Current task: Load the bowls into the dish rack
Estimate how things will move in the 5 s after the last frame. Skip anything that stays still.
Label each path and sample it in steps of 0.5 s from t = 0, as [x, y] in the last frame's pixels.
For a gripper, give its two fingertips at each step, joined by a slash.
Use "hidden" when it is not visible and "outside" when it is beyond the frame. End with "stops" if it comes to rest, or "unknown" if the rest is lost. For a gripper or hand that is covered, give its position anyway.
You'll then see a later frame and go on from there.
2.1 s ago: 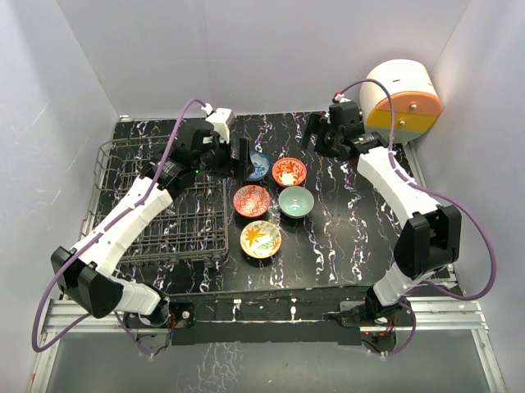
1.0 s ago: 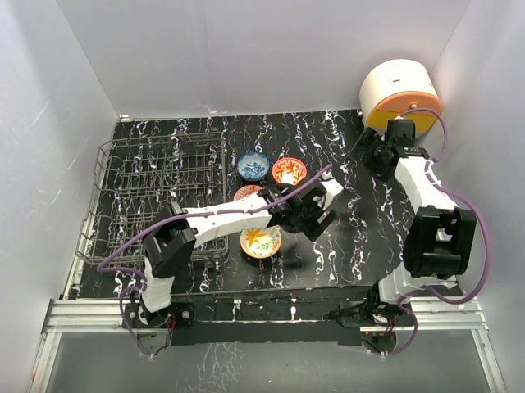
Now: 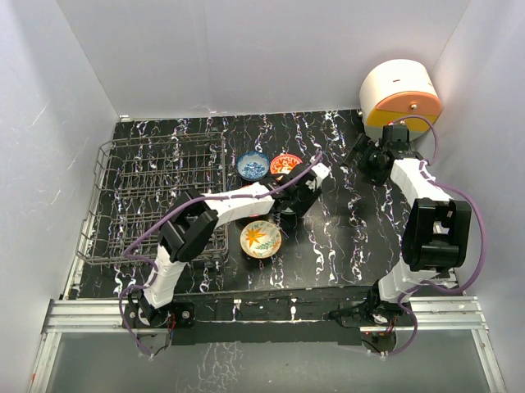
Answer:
pale green bowl: [291, 199] [290, 198] [290, 197] [250, 175] [207, 153] [202, 157] [201, 159] [201, 159] [198, 160] [195, 165] [192, 171]
robot's left gripper: [297, 198]/[305, 206] [293, 205]/[302, 213] [304, 205]/[304, 205] [288, 153]/[289, 153] [216, 141]/[216, 140] [202, 142]/[202, 142] [204, 146]/[204, 145] [202, 145]/[202, 144] [195, 154]/[194, 151] [194, 166]/[191, 153] [186, 173]/[191, 153]

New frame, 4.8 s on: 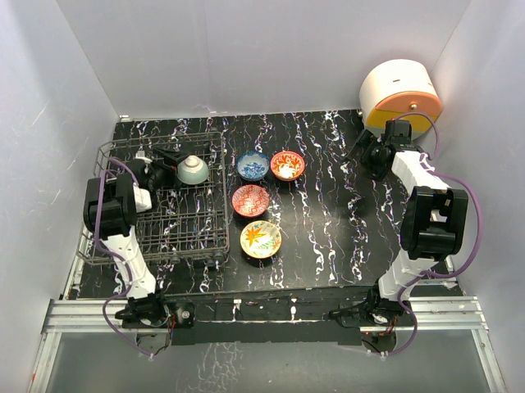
orange and white bowl: [287, 165] [287, 165] [287, 165] [287, 165] [287, 165] [288, 165] [287, 165] [280, 164] [280, 160] [191, 143] [159, 160]
robot's left gripper: [190, 171]/[190, 153] [180, 179]/[190, 160] [162, 189]/[180, 171] [219, 143]/[242, 137] [285, 164]/[304, 175] [286, 170]/[305, 182] [289, 173]/[300, 181] [296, 173]/[296, 173] [299, 169]/[299, 169] [201, 122]/[201, 122] [160, 152]/[160, 151]
robot's right gripper: [344, 159]/[362, 173] [343, 159]/[361, 173] [342, 161]/[360, 175] [341, 160]/[358, 175] [343, 151]/[359, 166] [344, 148]/[359, 164] [345, 147]/[360, 162] [348, 149]/[363, 165] [351, 150]/[366, 166] [350, 152]/[363, 167] [348, 150]/[361, 166]

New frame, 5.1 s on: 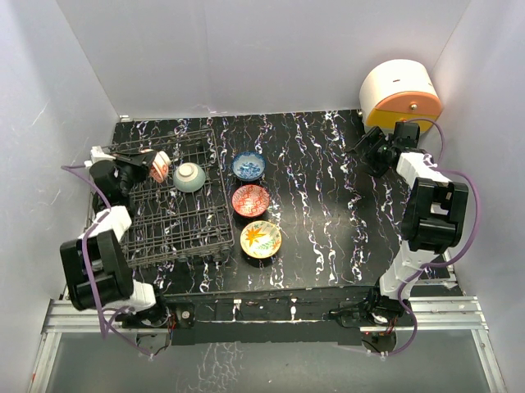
orange and white bowl: [157, 165] [156, 156] [162, 156] [166, 157] [164, 158] [162, 162] [160, 167] [158, 171] [156, 174] [153, 180] [152, 181]
robot's left gripper: [156, 151]/[156, 151] [151, 142]/[150, 142] [156, 130]/[156, 130] [160, 145]/[160, 145] [158, 149]/[158, 149] [155, 157]/[155, 156] [154, 171]/[152, 166] [154, 178]/[152, 162] [146, 191]/[148, 170] [139, 198]/[145, 173] [168, 137]/[188, 120]

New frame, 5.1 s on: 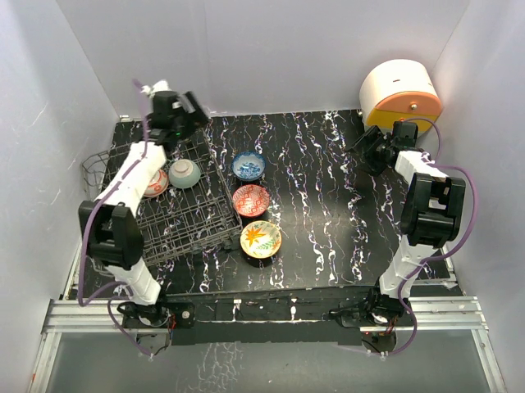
blue floral bowl: [249, 166] [249, 166] hidden hidden hidden [195, 140] [147, 160] [110, 164] [112, 164] [123, 168] [123, 179]
robot's left gripper: [184, 130]/[206, 117] [256, 159]/[277, 166] [252, 167]/[272, 175] [255, 171]/[263, 174] [260, 167]/[260, 168] [211, 126]/[212, 126] [135, 144]/[135, 143] [99, 151]/[98, 150] [103, 149]/[103, 148] [116, 153]/[115, 152] [115, 165]/[115, 165]
robot's right gripper: [347, 150]/[359, 165] [347, 150]/[359, 165] [347, 150]/[359, 165] [348, 150]/[360, 165] [349, 150]/[361, 166] [349, 150]/[360, 165] [346, 149]/[357, 164] [344, 158]/[354, 173] [343, 158]/[352, 172] [342, 160]/[351, 175] [340, 163]/[350, 177]

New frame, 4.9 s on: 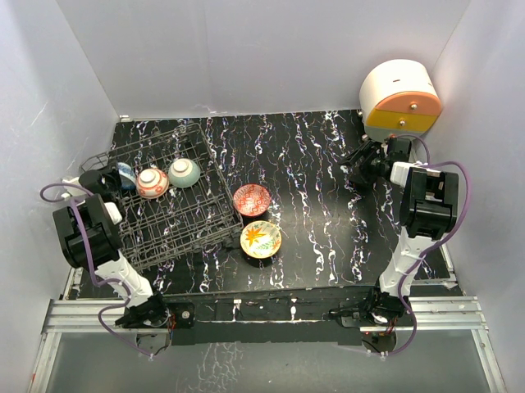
pale green bowl: [184, 173] [179, 171] [177, 171] [177, 171] [172, 170] [168, 170] [165, 170] [163, 170] [161, 170] stops
orange and white bowl: [152, 183] [149, 187] [148, 187] [148, 188] [145, 190] [144, 192] [143, 193] stops
blue floral bowl: [124, 177] [121, 185] [118, 182] [120, 179] [111, 188] [102, 198] [106, 203] [110, 207] [112, 214] [114, 218] hidden
red patterned bowl with blue zigzag exterior: [252, 200] [260, 194] [262, 192] [262, 192] [265, 189] [267, 185] stops
robot's left gripper: [115, 162]/[115, 162] [111, 172]/[111, 172] [109, 166]/[108, 165] [112, 166]/[112, 165] [102, 181]/[101, 179] [103, 195]/[102, 191] [109, 201]/[108, 197] [129, 206]/[127, 197] [135, 215]/[134, 200] [125, 201]/[126, 181] [187, 136]/[203, 125]
robot's right gripper: [340, 163]/[350, 177] [340, 163]/[350, 177] [340, 163]/[350, 177] [340, 163]/[349, 177] [340, 164]/[349, 177] [340, 164]/[349, 177] [339, 164]/[348, 177] [339, 163]/[348, 177] [338, 165]/[346, 178] [338, 165]/[345, 179] [340, 150]/[347, 163]

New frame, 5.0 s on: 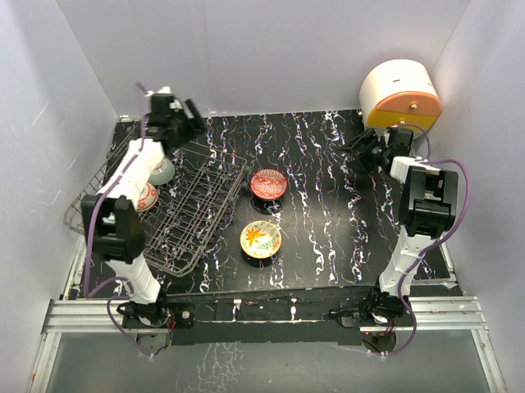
red patterned bowl with blue zigzag exterior: [268, 184] [266, 185] [265, 186] [261, 190] [256, 194] [255, 195] [256, 194] hidden [267, 156] [234, 155] [221, 159]
robot's left gripper: [192, 137]/[209, 127] [275, 155]/[294, 160] [289, 175]/[306, 183] [280, 186]/[296, 195] [284, 178]/[302, 187] [265, 194]/[280, 201] [261, 205]/[271, 210] [265, 205]/[266, 205] [308, 158]/[308, 159] [224, 140]/[224, 140] [221, 145]/[221, 144]
robot's right gripper: [340, 149]/[347, 162] [343, 148]/[351, 162] [345, 155]/[353, 170] [345, 163]/[353, 177] stops

